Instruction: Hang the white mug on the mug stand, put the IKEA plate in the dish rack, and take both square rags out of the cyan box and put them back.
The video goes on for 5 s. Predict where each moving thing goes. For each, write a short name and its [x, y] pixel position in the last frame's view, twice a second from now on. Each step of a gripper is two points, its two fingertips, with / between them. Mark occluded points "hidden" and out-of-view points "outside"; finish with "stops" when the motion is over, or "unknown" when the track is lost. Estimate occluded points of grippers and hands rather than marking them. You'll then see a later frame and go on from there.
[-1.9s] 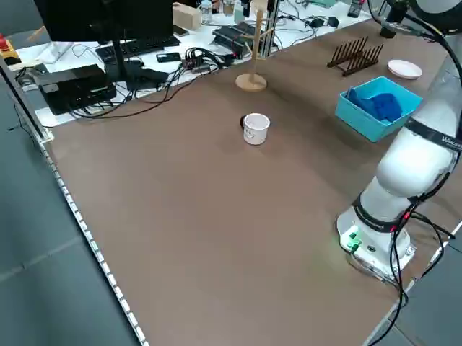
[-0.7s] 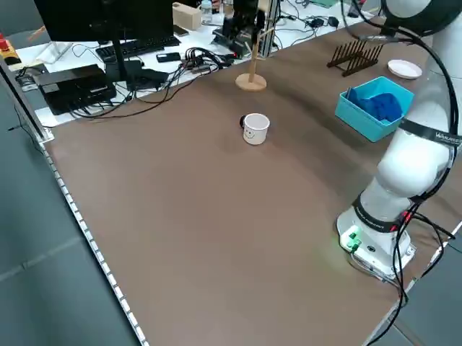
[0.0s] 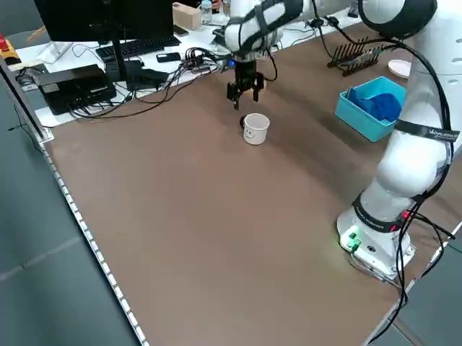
white mug: [255, 129] [251, 120] [248, 111] [245, 100] [246, 78] [247, 57] [248, 48] [249, 48] [247, 49] stops
pale pink plate: [404, 69] [404, 69] [404, 69] [404, 68] [404, 63] [403, 58] hidden hidden hidden hidden hidden
robot's left gripper: [255, 101]/[237, 108] [257, 120]/[241, 128] [248, 126]/[245, 128] [234, 98]/[233, 98] [234, 57]/[233, 57] [237, 46]/[236, 46] [240, 45]/[239, 45] [240, 42]/[239, 42] [241, 39]/[240, 39] [244, 42]/[242, 41] [252, 39]/[236, 31]
robot's right gripper: [410, 27]/[404, 32] [407, 41]/[403, 46] [408, 52]/[405, 57] [406, 59]/[404, 64] [405, 62]/[405, 63] [407, 56]/[407, 56] [415, 31]/[415, 31] [409, 23]/[409, 23] [402, 15]/[402, 16] outside outside

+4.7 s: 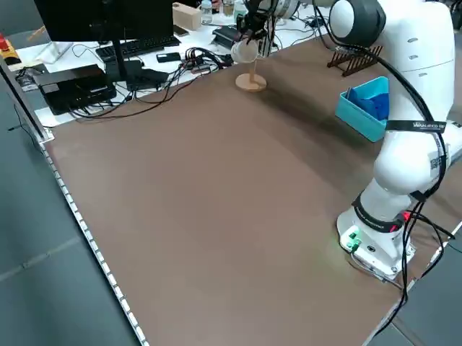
pale pink plate: hidden hidden [379, 26] [378, 29] [375, 37] hidden hidden hidden hidden [373, 42] [373, 42]
blue rag with grey edging: [362, 105] [362, 105] [362, 105] [362, 105] [362, 105] [362, 105] [362, 105] [355, 99] [337, 84] [319, 69] [287, 88]
robot's left gripper: [246, 41]/[240, 37] [255, 32]/[234, 22] [275, 38]/[254, 29] [338, 50]/[315, 49] [374, 74]/[353, 75] [370, 94]/[353, 97] [360, 103]/[349, 105] [354, 99]/[353, 99] [355, 74]/[354, 74] [327, 52]/[326, 52] [284, 76]/[283, 76]
robot's right gripper: outside outside [394, 4]/[394, 5] [392, 11]/[391, 11] [391, 13]/[391, 14] [392, 15]/[387, 20] [396, 9]/[381, 24] [392, 6]/[375, 19] [392, 8]/[375, 18] [383, 14]/[369, 18] [381, 35]/[368, 38]

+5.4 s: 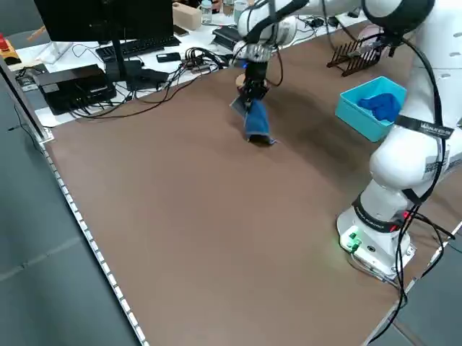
blue rag with grey edging: [254, 120] [229, 137] [204, 153] [219, 145] [244, 131] [258, 126] [228, 153] [198, 180] [226, 159] [249, 131] [265, 91]
deep blue rag: [383, 107] [383, 107] [383, 107] [384, 98] [387, 87] [389, 76] [393, 64] [396, 53] [394, 61] [398, 63] [410, 58]
robot's left gripper: [251, 111]/[250, 111] [220, 137]/[219, 137] [188, 148]/[187, 148] [223, 132]/[222, 132] [256, 111]/[255, 111] [258, 122]/[257, 122] [225, 151]/[224, 151] [186, 172]/[185, 172] [208, 154]/[208, 154] [247, 122]/[246, 122] [267, 82]/[266, 82]
robot's right gripper: [390, 56]/[377, 60] [399, 75]/[388, 80] [397, 91]/[385, 97] [390, 100]/[385, 102] [389, 89]/[388, 89] [397, 55]/[396, 55] [413, 16]/[412, 16] [406, 34]/[406, 34] [399, 50]/[398, 50] [404, 54]/[404, 54] [417, 49]/[416, 49]

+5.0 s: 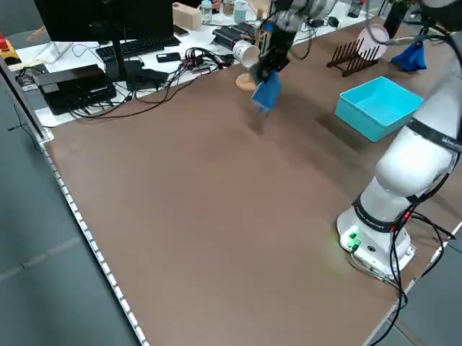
blue rag with grey edging: [265, 91] [317, 76] [344, 78] [363, 84] [371, 94] [362, 108] stops
deep blue rag: [410, 58] [408, 61] [405, 63] [402, 66] [401, 61] [401, 44] [400, 59] [400, 75] [394, 88] [385, 105] [385, 105]
robot's left gripper: [267, 82]/[266, 82] [319, 64]/[319, 64] [365, 69]/[364, 69] [383, 73]/[382, 73] [372, 87]/[371, 87] [371, 80]/[361, 83] [340, 55]/[328, 56] [309, 18]/[291, 22] outside/[259, 3] [273, 3]/[252, 9] [274, 6]/[253, 12]
robot's right gripper: [417, 49]/[416, 49] [408, 54]/[408, 55] [392, 65]/[392, 65] [391, 68]/[391, 68] [406, 41]/[405, 42] [412, 27]/[412, 28] [409, 40]/[409, 40] [408, 62]/[407, 62] [402, 75]/[400, 75] [405, 74]/[392, 77] [398, 38]/[382, 40]

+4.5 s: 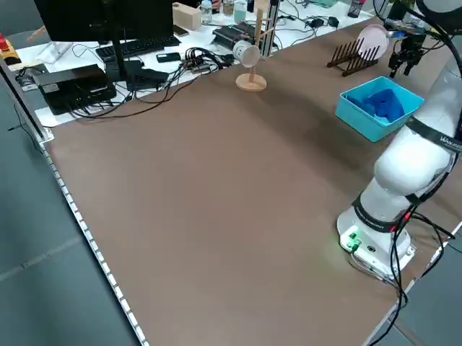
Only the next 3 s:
robot's right gripper: [405, 74]/[392, 77] [398, 38]/[382, 40] [408, 3]/[398, 6] outside outside outside outside

